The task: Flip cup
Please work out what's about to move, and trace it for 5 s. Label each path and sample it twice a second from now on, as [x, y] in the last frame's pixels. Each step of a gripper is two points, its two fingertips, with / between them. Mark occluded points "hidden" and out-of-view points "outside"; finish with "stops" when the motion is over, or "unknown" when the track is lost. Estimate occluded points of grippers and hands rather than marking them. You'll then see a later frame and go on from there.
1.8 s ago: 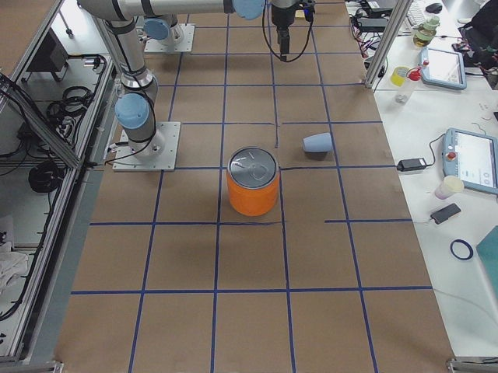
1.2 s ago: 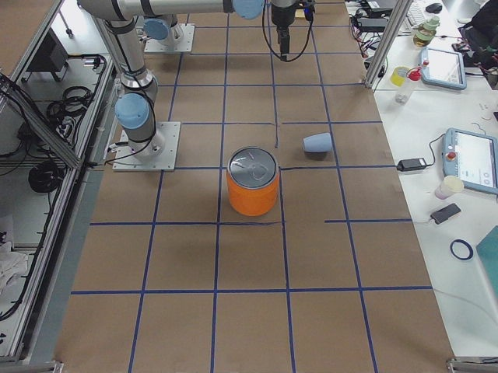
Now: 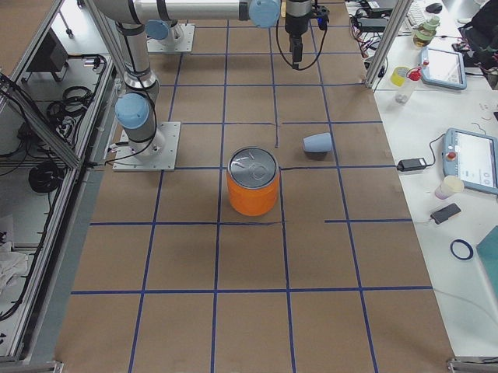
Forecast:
light blue cup: [317, 143] [317, 143] [317, 143] [317, 143] [317, 143] [312, 116] [305, 89] [299, 81] [294, 74] [289, 68] [287, 68]
robot's right gripper: [293, 53]/[295, 68] [315, 89]/[318, 105] [324, 119]/[328, 135] [321, 135]/[326, 150] [320, 138]/[324, 153] [320, 120]/[326, 133] [301, 80]/[314, 88] [290, 68]/[305, 70] [284, 69]/[300, 67] [280, 70]/[294, 67] [277, 72]/[291, 69]

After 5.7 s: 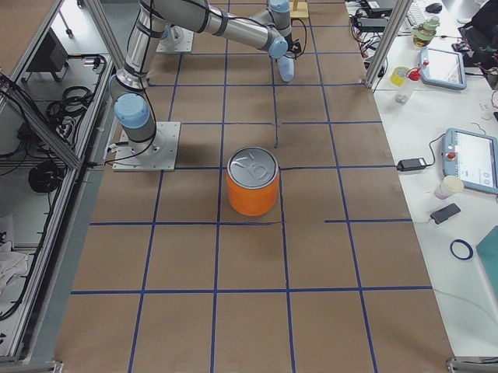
robot's left gripper: outside outside outside outside [281, 11]/[284, 11] [285, 32]/[289, 30] [290, 47]/[294, 43] [289, 57]/[293, 52] [286, 61]/[291, 54] [284, 63]/[291, 57] [288, 63]/[292, 59]
robot's right gripper: [277, 62]/[294, 59] [277, 51]/[296, 52] [270, 47]/[289, 55] [266, 42]/[277, 56] [275, 39]/[278, 55] [276, 38]/[277, 54] [276, 38]/[277, 54] [273, 41]/[274, 56] stops

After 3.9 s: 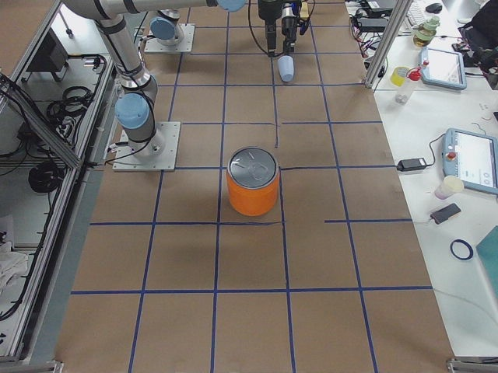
light blue cup: [286, 68] [286, 69] [287, 69] [289, 68] [292, 61] [295, 55] [295, 42] [296, 34] [299, 30] stops
robot's left gripper: [287, 60]/[292, 53] [284, 63]/[291, 56] [286, 63]/[292, 58] [290, 63]/[292, 61] [292, 60]/[293, 59] [299, 50]/[299, 50] [297, 41]/[298, 42] [295, 25]/[295, 25] [299, 23]/[299, 24] [300, 28]/[300, 29] [301, 29]/[300, 31]

